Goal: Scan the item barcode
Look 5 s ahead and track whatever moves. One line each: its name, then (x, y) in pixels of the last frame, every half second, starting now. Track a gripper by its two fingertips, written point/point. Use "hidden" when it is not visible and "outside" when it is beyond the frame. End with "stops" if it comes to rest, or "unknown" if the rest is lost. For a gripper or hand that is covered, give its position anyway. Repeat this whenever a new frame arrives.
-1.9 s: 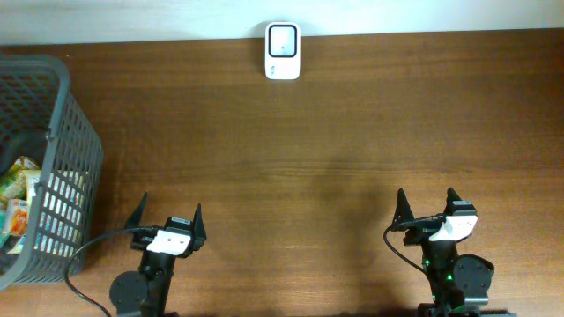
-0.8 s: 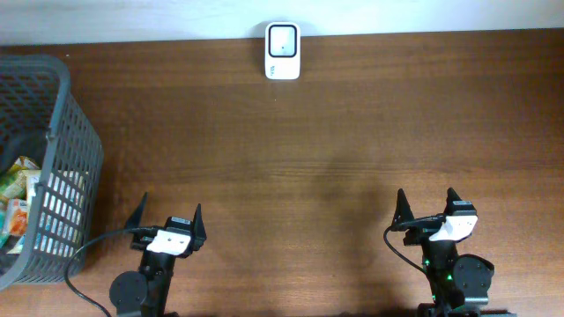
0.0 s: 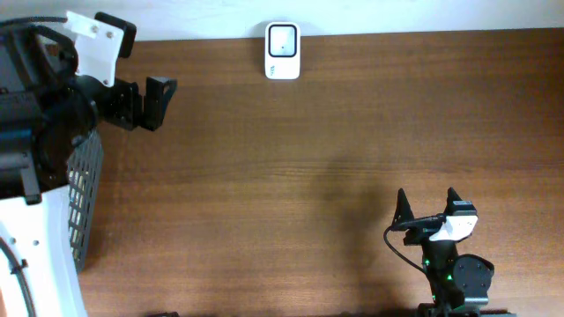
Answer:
white and blue snack bag: (51, 210) (51, 210) (51, 210) (29, 182) (6, 155) (89, 160) (199, 173) (264, 180) stops
left gripper: (175, 82)/(157, 129) outside (19, 187)/(35, 176) outside outside outside outside (216, 86)/(215, 106) (89, 134)/(104, 139) (12, 161)/(38, 158) (11, 174)/(35, 174)

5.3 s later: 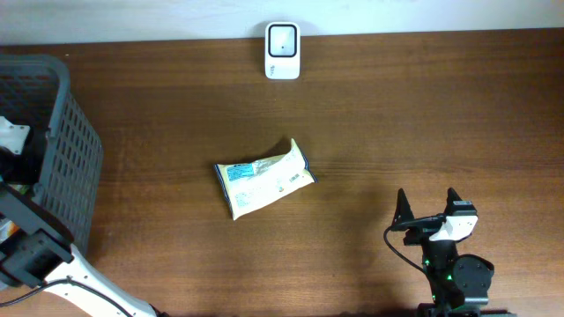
green drink carton: (19, 180) (21, 180) (21, 180) (21, 180) (7, 117) (147, 114) (276, 130) (341, 156) stops
orange tissue pack: (11, 226) (9, 226) (9, 224) (9, 224) hidden hidden (48, 230) stops
left gripper: (11, 182)/(34, 183) (12, 180)/(35, 181) (16, 179)/(35, 183) (14, 182)/(32, 187) (0, 112)/(12, 106) (147, 97)/(143, 110) (282, 111)/(268, 131) (345, 121)/(330, 141) (223, 102)/(220, 120) (7, 144)/(26, 135) (23, 182)/(42, 170)

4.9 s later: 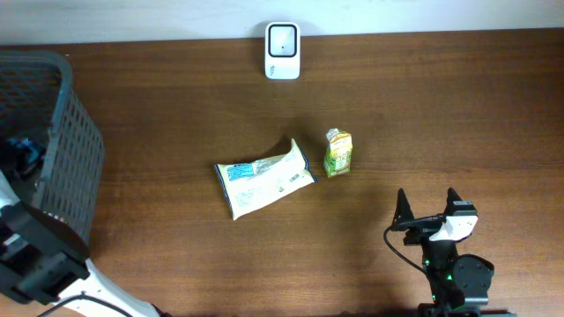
orange tissue pack: (48, 230) hidden (53, 79) (151, 137) (204, 167) stops
left gripper: (21, 176)/(41, 162) (32, 204)/(50, 201) (57, 63)/(44, 87) (127, 32)/(127, 71) (43, 72)/(68, 105) (6, 208)/(25, 194) (4, 220)/(23, 215) (38, 207)/(51, 206) (130, 176)/(131, 185) (221, 144)/(211, 164) (123, 82)/(137, 122)

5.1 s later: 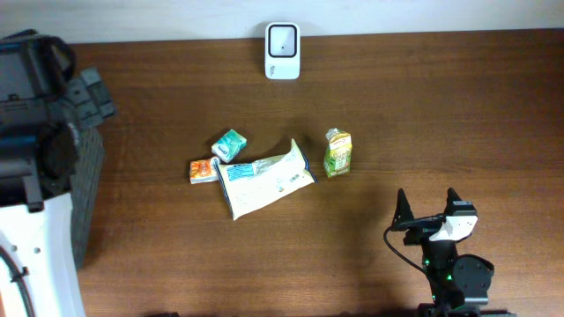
green drink carton: (338, 153) (338, 153) (338, 153) (341, 151) (354, 140) (367, 130) (363, 136) (350, 154) (339, 166) (330, 164) (322, 162)
left gripper: (94, 69)/(115, 113) (79, 77)/(101, 119) stops
right gripper: (401, 188)/(450, 188) (401, 188)/(450, 188) (353, 172)/(395, 162) (317, 157)/(354, 140) (329, 147)/(367, 137) (341, 138)/(381, 133) (342, 131)/(382, 126) (338, 139)/(376, 133) (330, 153)/(368, 144) (329, 160)/(354, 153) (329, 167)/(339, 162)

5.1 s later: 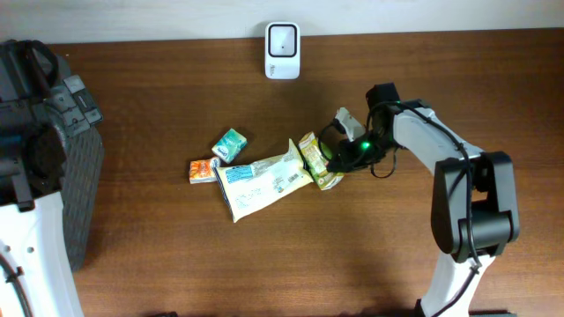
green drink carton: (320, 161) (347, 127) (333, 149) (335, 161) (353, 161) (329, 148) (340, 153) (293, 76) (282, 20) (278, 16) (272, 17)
right gripper: (329, 168)/(336, 164) (354, 136)/(357, 131) (342, 155)/(346, 150) (336, 156)/(356, 156) (346, 146)/(370, 149) (323, 135)/(330, 132) (333, 141)/(342, 138) (287, 60)/(292, 56) (268, 12)/(279, 15) (266, 13)/(278, 18) (262, 15)/(275, 18)

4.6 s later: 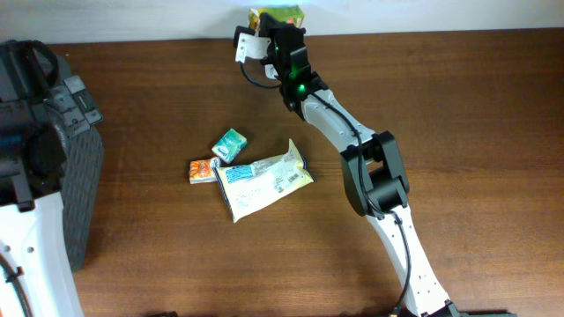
white and blue snack bag: (264, 182) (264, 182) (264, 182) (264, 182) (264, 182) (300, 164) (327, 152) (322, 151) (317, 147) (313, 140) (310, 134)
green drink carton: (277, 18) (271, 17) (385, 115) (430, 151) (434, 153) stops
right gripper: (265, 15)/(278, 19) (262, 15)/(275, 17) (381, 100)/(393, 103) (419, 87)/(462, 113) (251, 152)/(290, 151) (244, 185)/(281, 175) (300, 146)/(338, 146) (304, 138)/(327, 145) (304, 146)/(315, 149) (325, 133)/(334, 124) (347, 120)/(352, 100)

